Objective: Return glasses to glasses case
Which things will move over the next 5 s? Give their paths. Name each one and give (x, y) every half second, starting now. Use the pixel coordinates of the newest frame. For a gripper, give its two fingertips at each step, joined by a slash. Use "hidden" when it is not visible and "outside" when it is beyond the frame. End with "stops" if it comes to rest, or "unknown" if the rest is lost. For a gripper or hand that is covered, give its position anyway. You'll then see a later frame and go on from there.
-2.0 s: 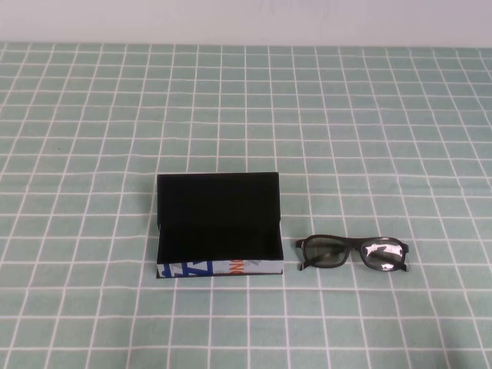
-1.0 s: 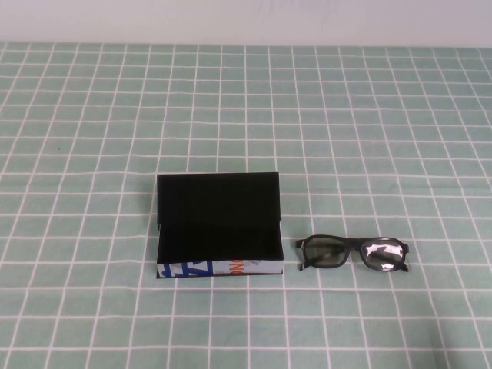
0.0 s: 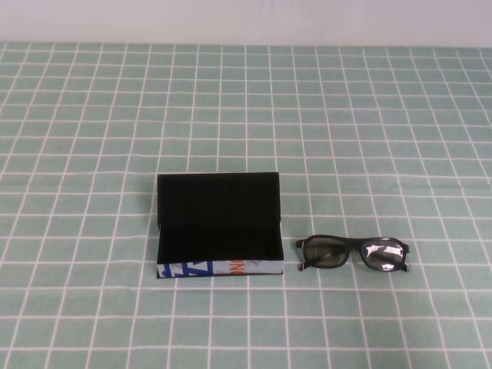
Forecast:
black sunglasses: (353, 253) (353, 253) (353, 253) (353, 253) (353, 253) (353, 253) (354, 253) (354, 240) (330, 184) (289, 207) (248, 229)
robot's left gripper: outside outside outside outside (80, 238)/(80, 238) (90, 246)/(90, 246) (94, 251)/(94, 251) (94, 251)/(94, 251) (92, 252)/(92, 252) (98, 242)/(98, 242) (99, 245)/(99, 245)
robot's right gripper: outside outside outside (445, 144)/(445, 144) (357, 214)/(358, 212) (353, 241)/(358, 226) (350, 257)/(355, 243) (352, 251)/(352, 249) (326, 162)/(327, 160) (227, 205)/(227, 202) (218, 238)/(218, 235)

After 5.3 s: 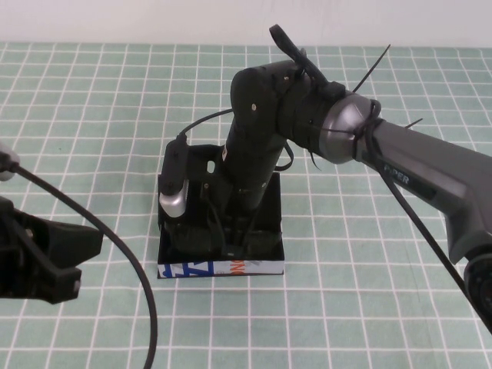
black glasses case: (220, 224) (220, 224) (220, 224) (220, 224) (220, 225) (221, 226) (221, 227) (220, 233) (219, 242) (218, 247) (218, 247)
robot's left gripper: (99, 245)/(99, 245) (99, 245)/(99, 245) (125, 268)/(125, 268) (220, 287)/(220, 287) (225, 285)/(225, 285) (224, 286)/(224, 286) (223, 282)/(223, 282) (223, 281)/(223, 281) (223, 282)/(223, 282) (234, 259)/(234, 259) outside
robot's right gripper: (221, 239)/(222, 236) (219, 239)/(220, 231) (208, 167)/(208, 166) (248, 96)/(249, 96) (242, 144)/(242, 144) (240, 170)/(240, 170) (231, 170)/(231, 170) (216, 198)/(216, 198) (212, 227)/(212, 227) (225, 121)/(225, 121) (256, 12)/(256, 12)

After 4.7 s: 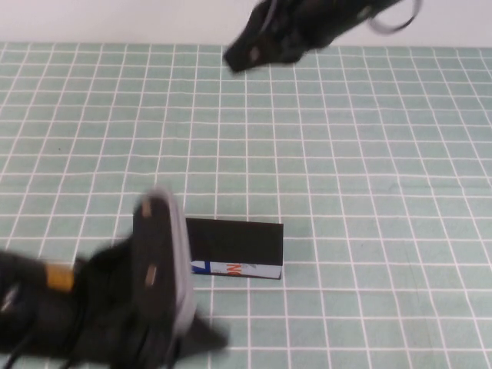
robot's left gripper: (222, 333)/(222, 333) (103, 269)/(103, 269) (51, 213)/(51, 213) outside (7, 267)/(7, 267) (8, 268)/(8, 268) outside outside stops
robot's right gripper: (234, 58)/(234, 58) (292, 69)/(292, 69) (467, 202)/(467, 202) outside outside outside outside outside outside outside outside

